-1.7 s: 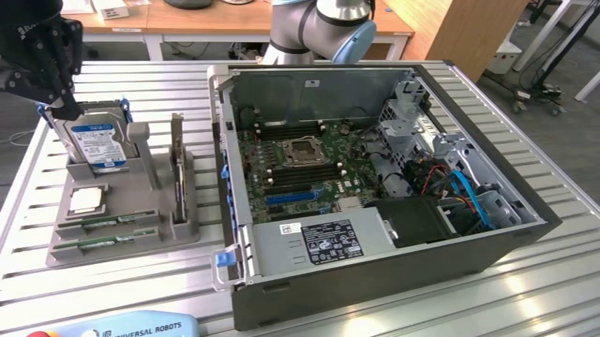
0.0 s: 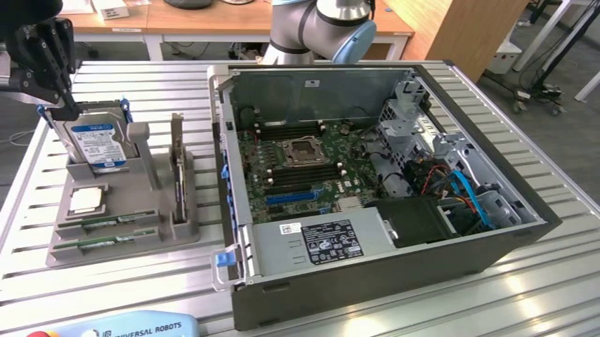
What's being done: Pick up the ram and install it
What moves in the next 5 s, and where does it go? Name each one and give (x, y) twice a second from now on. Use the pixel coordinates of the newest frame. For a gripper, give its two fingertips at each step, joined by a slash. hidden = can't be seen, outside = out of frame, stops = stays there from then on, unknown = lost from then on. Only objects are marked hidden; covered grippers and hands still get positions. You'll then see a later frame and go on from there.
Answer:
gripper: (69, 116)/(69, 116) (69, 116)/(69, 116) (69, 116)/(69, 116) (69, 116)/(69, 117) (69, 116)/(69, 117) (70, 115)/(68, 118) (72, 110)/(65, 124) (73, 111)/(66, 125) (75, 114)/(68, 129) (77, 118)/(70, 133) (78, 121)/(72, 136)

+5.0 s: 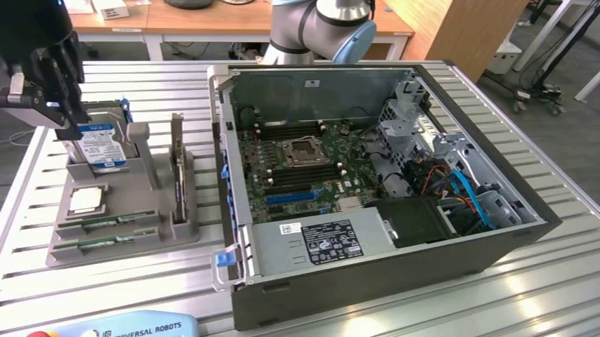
gripper: (78, 121)/(72, 136) (80, 125)/(74, 139) (82, 128)/(75, 142) (83, 131)/(77, 145) (84, 133)/(78, 148) (86, 136)/(80, 151) (87, 139)/(81, 153) (88, 141)/(83, 156) (89, 144)/(84, 158) (91, 146)/(85, 161) (92, 149)/(87, 163)

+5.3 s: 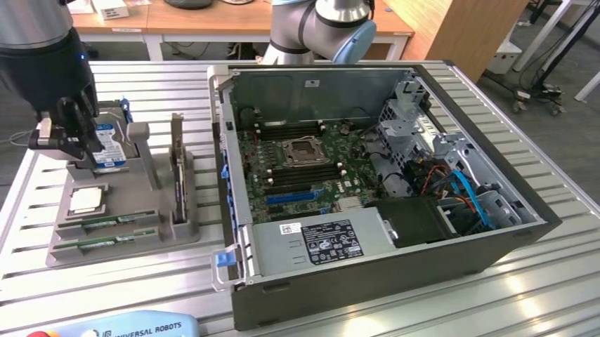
gripper: (93, 150)/(88, 165) (94, 153)/(89, 167) (95, 155)/(90, 169) (96, 156)/(91, 171) (96, 156)/(91, 171) (95, 159)/(90, 173) (94, 162)/(89, 177) (94, 166)/(88, 181) (93, 170)/(88, 185) stops

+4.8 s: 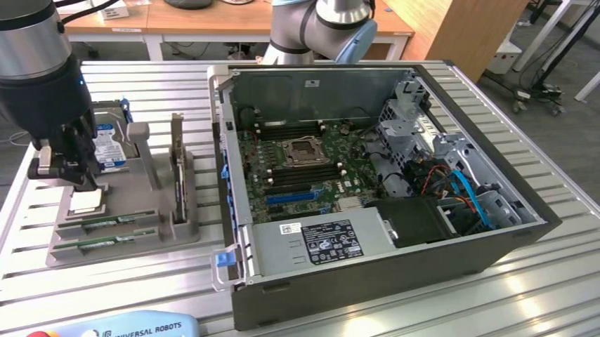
gripper: (92, 172)/(87, 188) (92, 173)/(87, 189) (91, 176)/(86, 192) (91, 177)/(86, 193) (91, 177)/(86, 193) (92, 180)/(88, 196) (94, 183)/(90, 199) (95, 185)/(91, 200) (95, 185)/(91, 201) (95, 188)/(90, 204) (94, 190)/(90, 207)

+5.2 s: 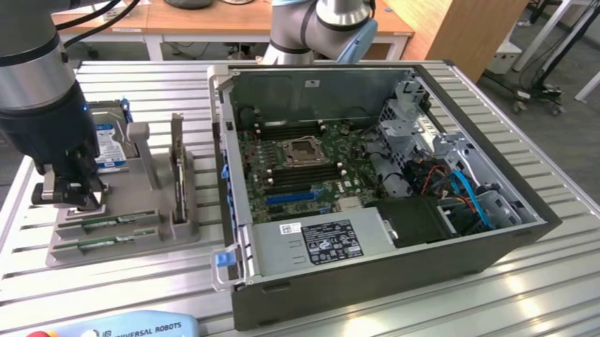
gripper: (94, 191)/(90, 207) (94, 191)/(90, 207) (95, 193)/(91, 209) (97, 196)/(92, 212) (98, 198)/(94, 214) (100, 201)/(96, 217) (100, 202)/(96, 218) (100, 204)/(96, 220) (99, 208)/(95, 224) stops

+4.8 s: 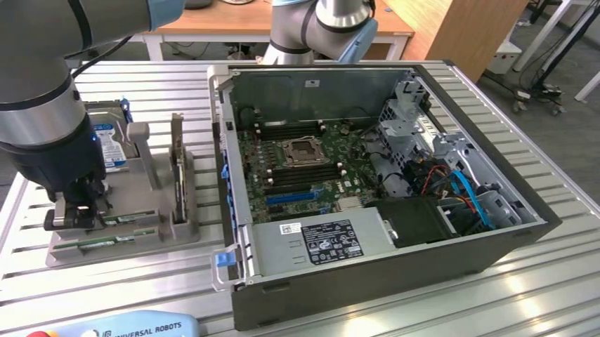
gripper: (100, 210)/(96, 227) (101, 212)/(97, 228) (101, 212)/(97, 229) (102, 213)/(98, 230) (103, 216)/(99, 232) (104, 218)/(101, 234) (105, 219)/(101, 235) (105, 221)/(101, 237) (106, 222)/(102, 239) stops

